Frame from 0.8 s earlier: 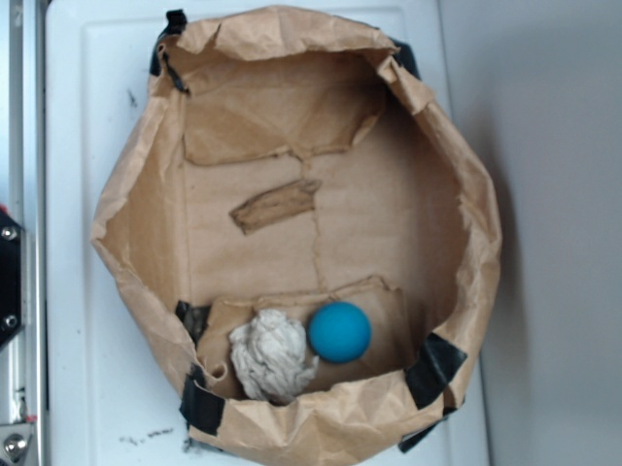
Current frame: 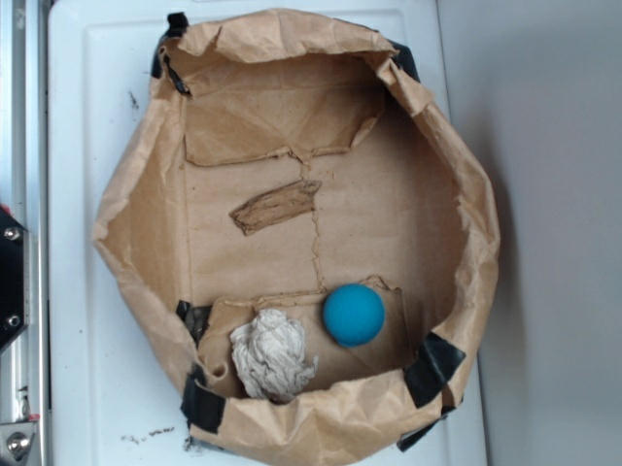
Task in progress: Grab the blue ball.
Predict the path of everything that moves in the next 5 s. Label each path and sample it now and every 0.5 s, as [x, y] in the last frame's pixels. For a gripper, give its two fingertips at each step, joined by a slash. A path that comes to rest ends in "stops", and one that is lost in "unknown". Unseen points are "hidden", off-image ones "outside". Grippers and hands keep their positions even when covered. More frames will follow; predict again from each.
blue ball: [354, 315] [353, 318] [353, 317] [353, 317] [353, 317] hidden hidden hidden hidden [358, 315] [362, 280]
black robot gripper: outside outside [83, 262]/[199, 282] [171, 250]/[281, 266] [237, 248]/[342, 263] [272, 261]/[369, 277] [307, 274]/[397, 291] [323, 287]/[403, 305] [326, 299]/[394, 320] [329, 301]/[388, 325] [332, 265]/[393, 290]

